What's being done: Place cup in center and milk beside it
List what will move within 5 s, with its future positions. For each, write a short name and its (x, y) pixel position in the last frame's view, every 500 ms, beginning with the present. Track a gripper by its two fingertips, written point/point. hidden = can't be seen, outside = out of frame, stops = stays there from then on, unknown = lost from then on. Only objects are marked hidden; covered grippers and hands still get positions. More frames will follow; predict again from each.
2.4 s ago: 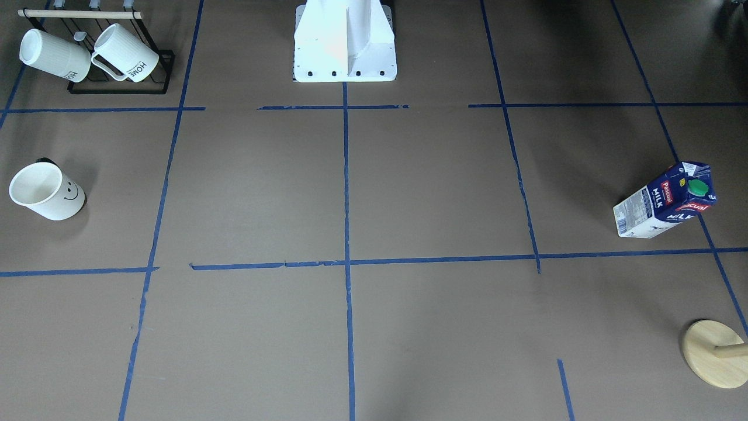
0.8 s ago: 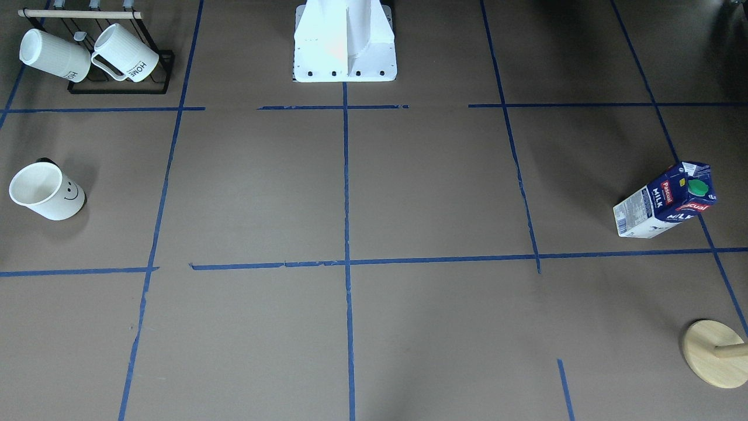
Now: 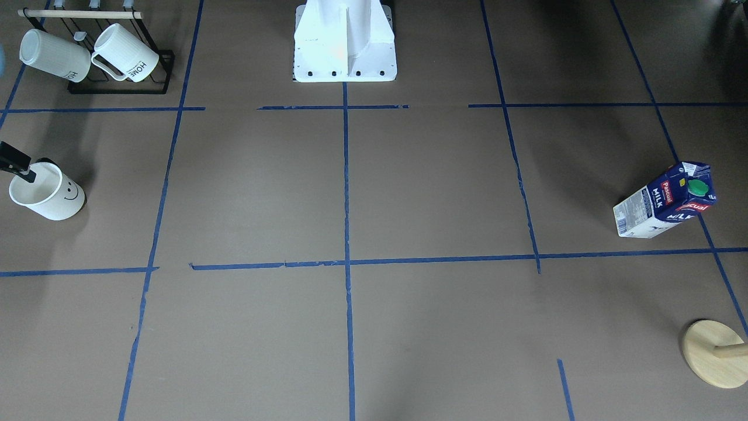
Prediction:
white mug with black handle: (48, 191) (77, 194) (105, 197) (183, 204) (277, 212) (323, 219) (323, 223) stops
robot's left gripper: outside outside outside outside outside outside outside outside/(716, 176) (721, 184)/(677, 180) (715, 187)/(672, 183) (708, 188)/(666, 185)
robot's right gripper: (36, 179)/outside (42, 185)/(11, 187) (62, 198)/(59, 198) (219, 196)/(216, 196) (291, 203)/(288, 203) (310, 217)/(307, 217) (313, 224)/(304, 222) (301, 224)/(263, 218) (268, 225)/(224, 218) stops

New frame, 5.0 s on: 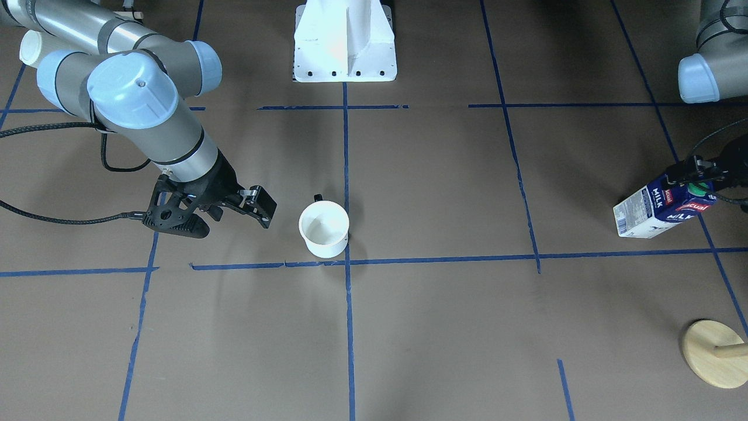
blue milk carton: (665, 202) (661, 205) (545, 204) (414, 202) (391, 207) (378, 213) (367, 218) stops
robot's left gripper: (707, 188)/(665, 185) (687, 191)/(664, 189) (602, 202)/(581, 201) (426, 184)/(406, 183) (386, 203)/(365, 202) (378, 207)/(357, 206) (407, 204)/(358, 202) (542, 191)/(493, 185) (699, 197)/(648, 184) outside outside
robot's right gripper: (267, 224)/(223, 218) (259, 221)/(215, 214) (160, 207)/(116, 201) (121, 204)/(77, 199) (119, 204)/(74, 199) (119, 204)/(75, 199) (117, 205)/(72, 199) (79, 204)/(32, 200) outside outside outside

